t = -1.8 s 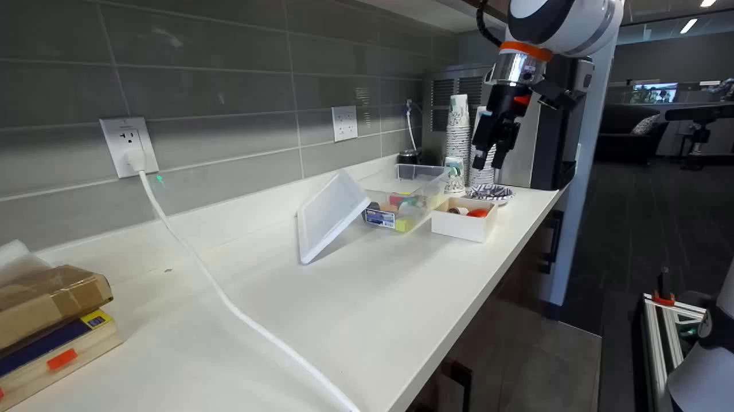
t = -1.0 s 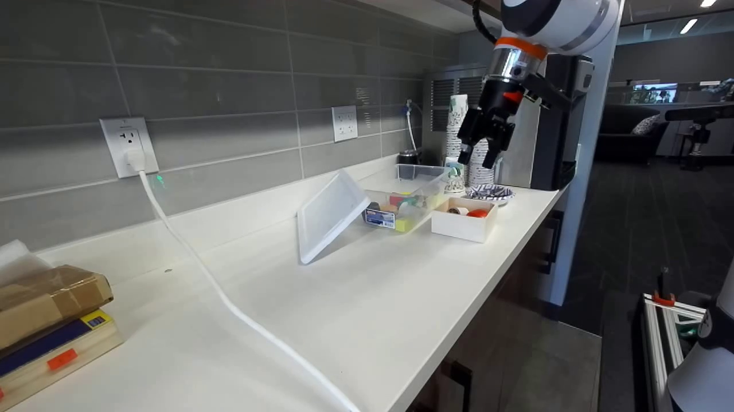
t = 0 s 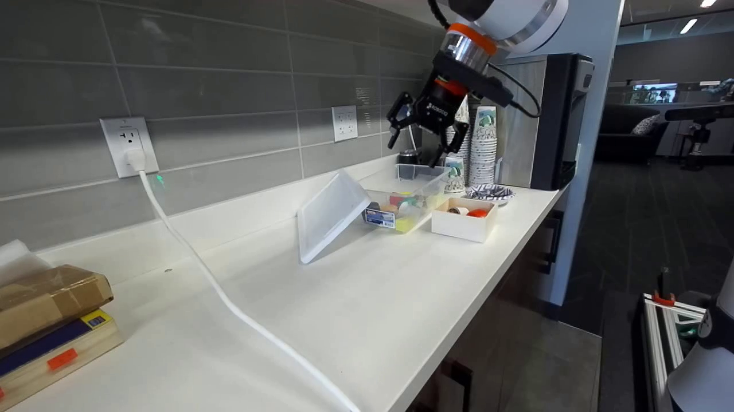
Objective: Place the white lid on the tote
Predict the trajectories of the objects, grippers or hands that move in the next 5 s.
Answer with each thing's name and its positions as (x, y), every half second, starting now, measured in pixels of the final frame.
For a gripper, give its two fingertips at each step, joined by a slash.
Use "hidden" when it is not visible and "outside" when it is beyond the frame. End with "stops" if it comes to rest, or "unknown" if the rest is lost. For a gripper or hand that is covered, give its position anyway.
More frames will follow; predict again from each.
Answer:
white plastic lid: (330, 215) (330, 215) (330, 215) (330, 215) (330, 215) (330, 215) (332, 211) (331, 199) (332, 171) (369, 150) (406, 146)
gripper: (430, 167)/(392, 150) (409, 179)/(373, 163) (387, 184)/(353, 169) (375, 194)/(341, 180) (371, 203)/(338, 190) (361, 205)/(344, 199) (351, 199)/(348, 197) (348, 185)/(346, 184) (352, 157)/(350, 156) (391, 138)/(389, 136) (430, 137)/(429, 135)

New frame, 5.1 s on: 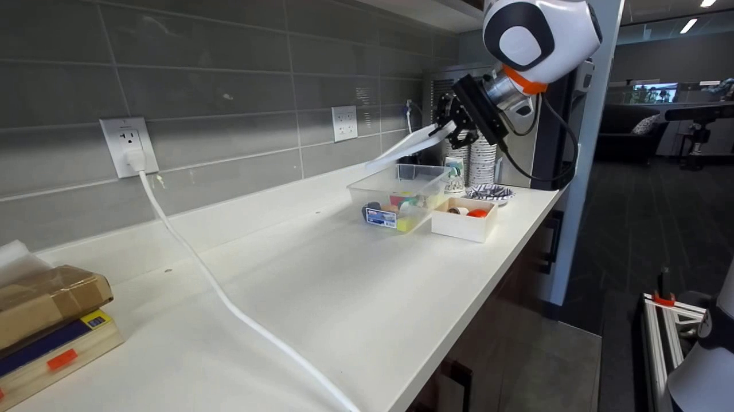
white plastic lid: (411, 145) (396, 166) (395, 170) (399, 173) (406, 173) (405, 173) (404, 173) (402, 171) (399, 170) (398, 173) (397, 176)
gripper: (432, 138)/(430, 136) (417, 162)/(416, 160) (409, 174)/(408, 172) (417, 174)/(416, 172) (430, 173)/(429, 171) (422, 173)/(421, 171) (427, 176)/(427, 174) (424, 173)/(423, 170) (416, 172)/(415, 170) (420, 175)/(419, 173) (421, 179)/(420, 175)

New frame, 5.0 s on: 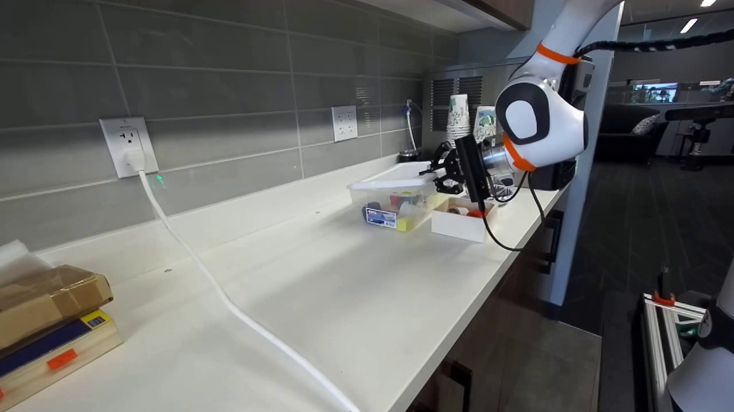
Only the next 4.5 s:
gripper: (421, 179)/(420, 175) (426, 184)/(419, 161) (443, 185)/(435, 154) (451, 190)/(442, 158) (440, 192)/(430, 160) (428, 195)/(417, 162) (416, 199)/(404, 166) (401, 202)/(389, 170) (403, 202)/(390, 169) (426, 201)/(408, 169)

